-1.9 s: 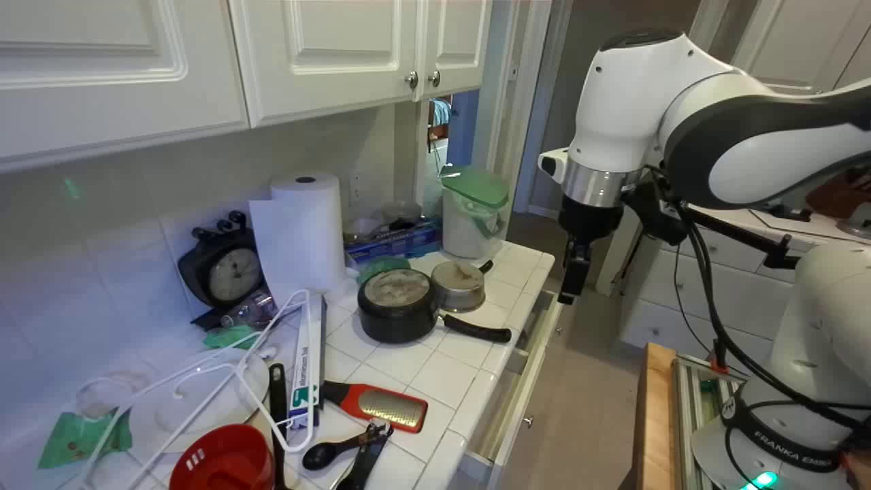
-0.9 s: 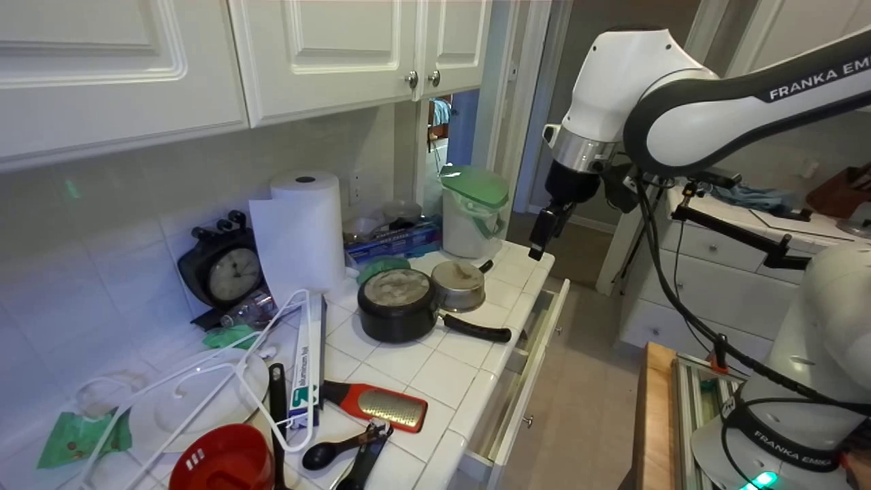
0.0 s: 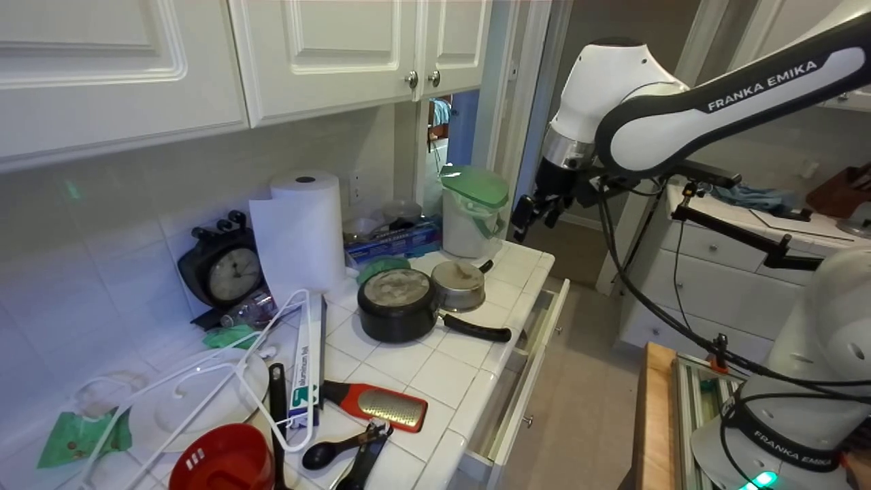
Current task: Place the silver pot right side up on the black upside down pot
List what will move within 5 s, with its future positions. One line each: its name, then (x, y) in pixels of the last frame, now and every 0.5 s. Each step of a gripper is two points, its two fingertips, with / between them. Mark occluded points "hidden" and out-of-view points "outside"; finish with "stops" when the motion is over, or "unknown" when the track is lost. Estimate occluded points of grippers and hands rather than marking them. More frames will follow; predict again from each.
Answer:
gripper: (547, 226)/(519, 238) (530, 229)/(497, 233) (528, 230)/(494, 233) (527, 239)/(493, 237) (510, 243)/(478, 241) (502, 250)/(471, 247) (493, 258)/(463, 254) (494, 266)/(464, 262) (491, 271)/(464, 265) (486, 273)/(465, 268) (481, 273)/(468, 270)

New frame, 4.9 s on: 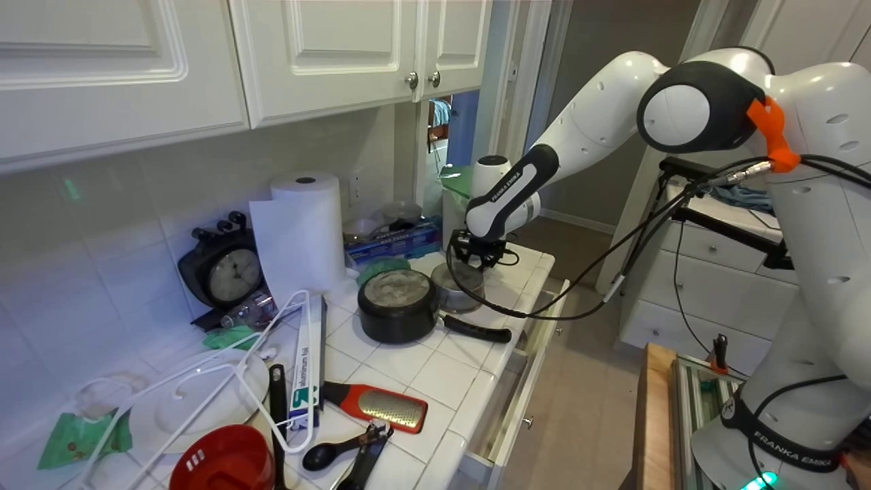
small silver pot: (459, 284) (464, 290) (465, 289) (465, 289) (466, 288) (467, 284) (468, 280) (468, 275) (468, 268) stops
gripper: (482, 273)/(467, 269) (477, 274)/(470, 272) (476, 274)/(469, 273) (475, 270)/(467, 269) (477, 260)/(469, 259) (477, 253)/(469, 252) (475, 244)/(467, 243) (472, 234)/(464, 235) (470, 226)/(462, 227) stops

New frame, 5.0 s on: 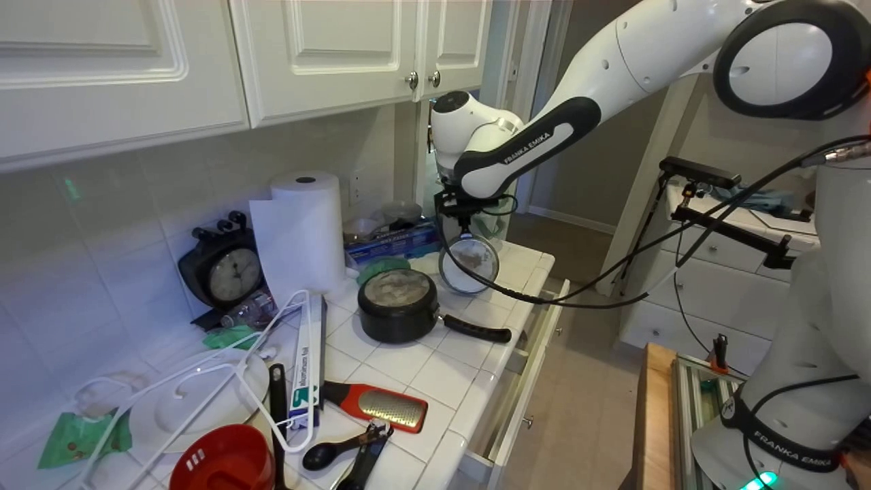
small silver pot: (470, 264) (475, 268) (483, 286) (481, 289) (479, 292) (478, 294) (478, 294) (477, 294) (473, 291) (470, 287) (466, 282)
gripper: (469, 221)/(461, 222) (476, 226)/(469, 227) (486, 249)/(479, 251) (489, 264)/(483, 265) (487, 262)/(480, 263) (489, 264)/(465, 266) (486, 269)/(457, 271) (474, 273)/(459, 274) (470, 274)/(463, 274) (467, 266)/(459, 266) (464, 243)/(456, 245)

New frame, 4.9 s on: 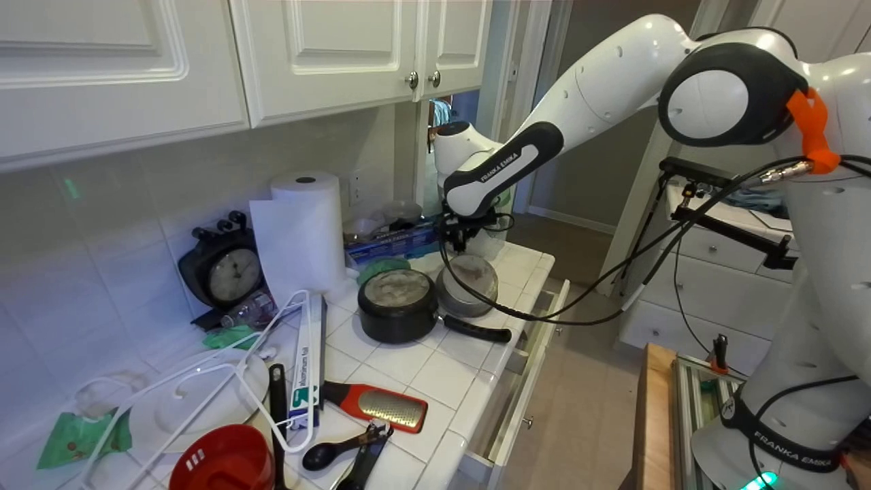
small silver pot: (467, 283) (460, 272) (453, 262) (444, 250) (435, 241) (427, 238) (414, 238) (401, 237) (391, 238) stops
gripper: (464, 246)/(456, 248) (460, 230)/(452, 232) (454, 219)/(445, 221) (445, 201)/(437, 202) (442, 196)/(434, 196) (434, 192)/(425, 192) (419, 195)/(410, 195) (407, 185)/(397, 185) (403, 196)/(392, 196) stops

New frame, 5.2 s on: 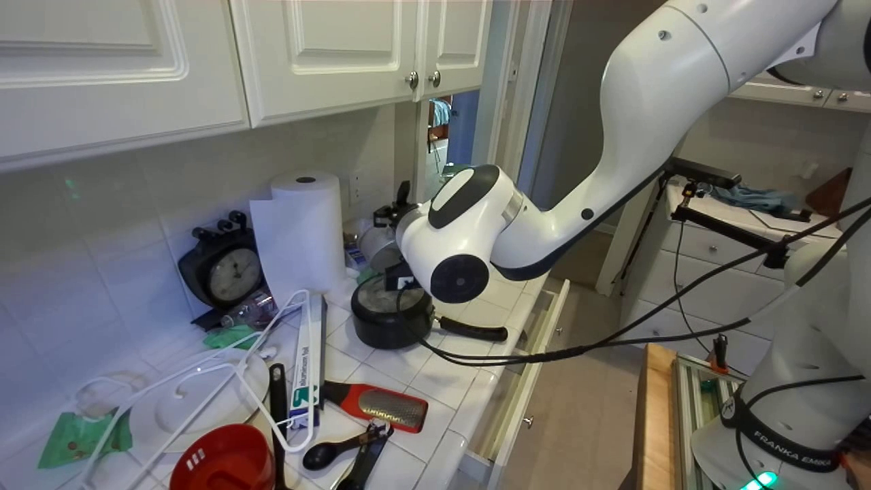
black saucepan: (397, 312) (397, 312) (397, 311) (397, 307) (396, 306) (394, 304) (392, 298) (391, 295) stops
gripper: (404, 206)/(393, 206) (402, 214)/(391, 215) (398, 219)/(387, 220) (397, 221)/(386, 222) (395, 226)/(384, 227) (395, 237)/(384, 239) (399, 254)/(388, 256) (401, 259)/(390, 261) (407, 259)/(397, 261) (410, 259)/(400, 261) (413, 272)/(403, 274)

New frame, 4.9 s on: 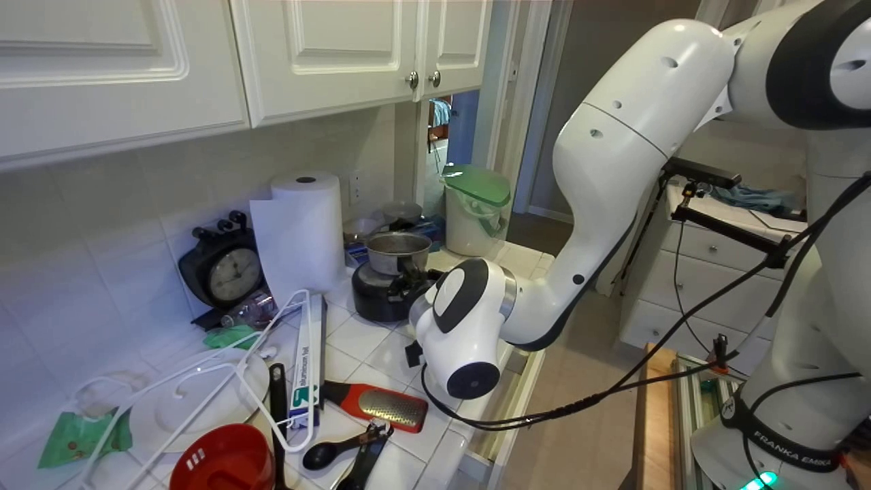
small silver pot: (399, 253) (397, 254) (395, 257) (388, 261) (381, 264) stops
gripper: (413, 270)/(403, 273) (413, 277)/(403, 279) (410, 281)/(400, 284) (405, 284)/(395, 287) (399, 285)/(390, 288) (397, 291)/(395, 291) (400, 290)/(392, 293) (397, 293)/(396, 293) (398, 297)/(395, 298) (407, 296)/(388, 305) (419, 302)/(382, 322)

